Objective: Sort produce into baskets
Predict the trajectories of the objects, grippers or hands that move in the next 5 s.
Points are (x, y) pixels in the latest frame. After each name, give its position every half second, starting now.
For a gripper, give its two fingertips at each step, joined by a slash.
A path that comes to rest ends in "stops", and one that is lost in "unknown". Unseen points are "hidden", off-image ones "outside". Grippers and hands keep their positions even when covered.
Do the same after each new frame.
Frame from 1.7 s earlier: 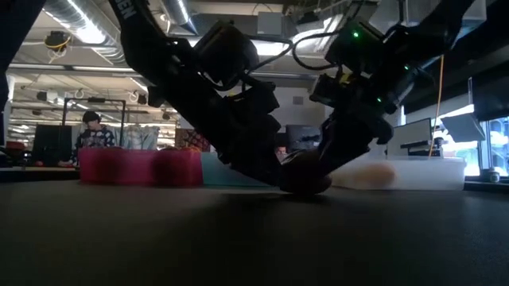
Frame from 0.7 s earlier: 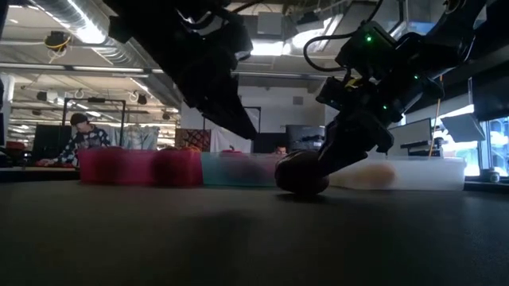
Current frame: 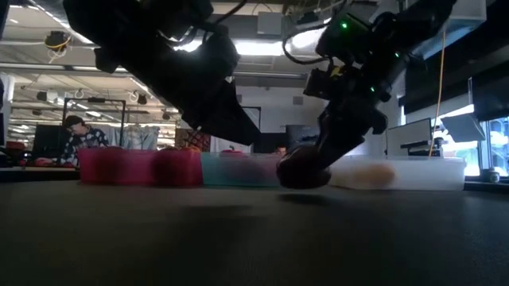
dark red apple: (304, 168) (313, 154) (320, 144) (323, 160) (322, 170) (312, 168) stops
left gripper: (261, 137)/(250, 145) (283, 109)/(268, 123) (296, 96)/(281, 111) (294, 135)/(278, 142) (300, 157)/(282, 163) (294, 180)/(284, 178) (287, 189)/(283, 184) (290, 149)/(279, 153) (298, 115)/(281, 127) (307, 101)/(286, 118) (313, 104)/(290, 120)
right gripper: (313, 170)/(309, 163) (324, 155)/(314, 149) (331, 144)/(319, 138) (335, 163)/(321, 157) (333, 174)/(318, 168) (324, 165)/(310, 161) (324, 162)/(310, 159) (347, 143)/(330, 144) (367, 134)/(351, 137) (379, 141)/(365, 142) (370, 137)/(357, 139)

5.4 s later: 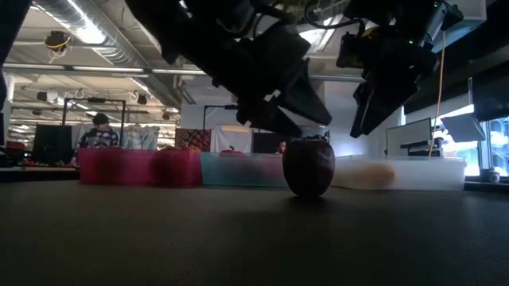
dark red apple: (309, 168) (309, 168) (297, 140) (239, 97) (192, 96) (168, 109) (158, 130) (151, 152) (148, 164) stops
left gripper: (331, 122)/(302, 135) (327, 159)/(301, 161) (315, 130)/(288, 134) (252, 93)/(226, 96) (206, 91)/(180, 94) (181, 106)/(157, 106) (170, 127)/(147, 126) (163, 149)/(140, 148) (163, 157)/(138, 157) (173, 151)/(149, 151) (176, 141)/(154, 142)
right gripper: (366, 134)/(353, 137) (363, 134)/(352, 137) (360, 133)/(349, 135) (350, 129)/(342, 130) (332, 130)/(328, 128) (323, 154)/(318, 152) (318, 158)/(312, 156) (313, 158)/(308, 155) (311, 157)/(306, 154) (312, 157)/(307, 154) (327, 154)/(320, 152)

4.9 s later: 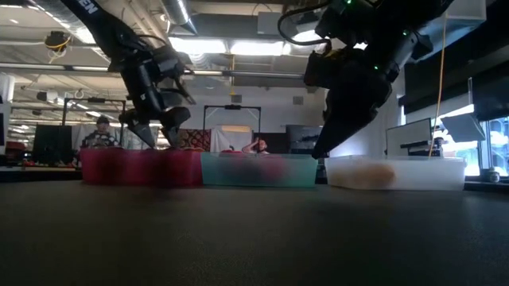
yellow lemon: hidden hidden hidden hidden hidden hidden hidden hidden (495, 144) (440, 133) (393, 127)
left gripper: (176, 148)/(154, 148) (178, 114)/(153, 118) (205, 68)/(189, 88) (220, 77)/(205, 100) (231, 86)/(217, 109) (239, 86)/(224, 110) (240, 83)/(227, 107) stops
right gripper: (317, 159)/(312, 156) (371, 134)/(352, 136) (465, 119)/(428, 119) outside outside outside outside outside (503, 151)/(485, 143) (442, 141)/(436, 131) (387, 133)/(394, 124)

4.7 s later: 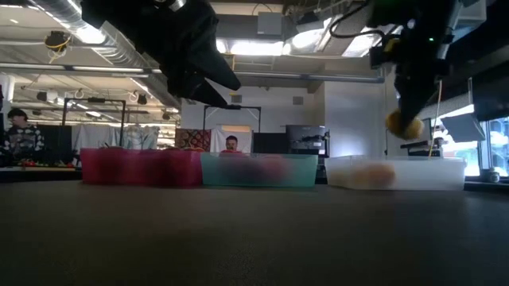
yellow lemon: (404, 126) (385, 128) (381, 138) (379, 151) (378, 164) (367, 163) (362, 171) stops
translucent white basket: (395, 173) (395, 173) (391, 173) (385, 173) (379, 173) stops
right gripper: (402, 134)/(403, 123) (377, 133)/(387, 124) (372, 142)/(384, 134) (372, 153)/(383, 146) (371, 164)/(383, 159) (358, 162)/(372, 158) (356, 166)/(372, 165) (365, 158)/(382, 156) (409, 128)/(411, 126) (466, 120)/(448, 116) (507, 123)/(489, 121)

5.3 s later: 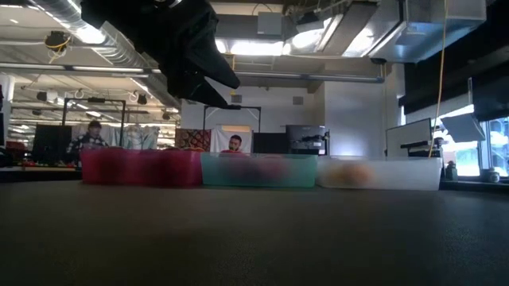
left gripper: (239, 85)/(228, 107) (239, 85)/(227, 107) (239, 85)/(227, 107) (239, 85)/(227, 107) (239, 85)/(227, 107) (239, 85)/(227, 107) (239, 85)/(227, 107) (239, 85)/(227, 107) (239, 85)/(227, 107) (243, 79)/(231, 103) (247, 71)/(234, 97)

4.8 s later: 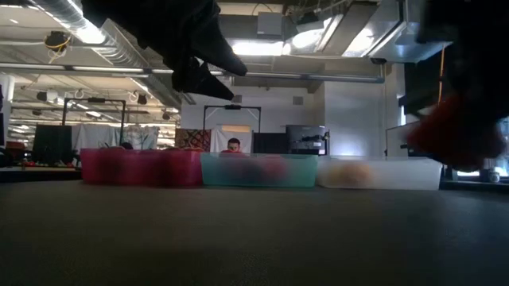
red bell pepper: (457, 133) (324, 114) (296, 142) (279, 163) (275, 167) (276, 166) (281, 168) stops
left gripper: (247, 73)/(234, 98) (248, 68)/(235, 95) (260, 113)/(243, 127) (264, 140)/(247, 147) (267, 154)/(250, 158) (267, 160)/(251, 166) (266, 163)/(251, 169) (265, 163)/(251, 170) (259, 149)/(245, 159) (255, 144)/(242, 155) (251, 142)/(238, 154)
right gripper: (469, 143)/(445, 131) (324, 115)/(321, 106) (290, 144)/(291, 136) (272, 164)/(276, 157) (268, 168)/(272, 160) (266, 168)/(272, 160) (262, 168)/(271, 161) (265, 149)/(272, 150) (268, 122)/(279, 129) (264, 120)/(279, 126) (259, 125)/(277, 130)

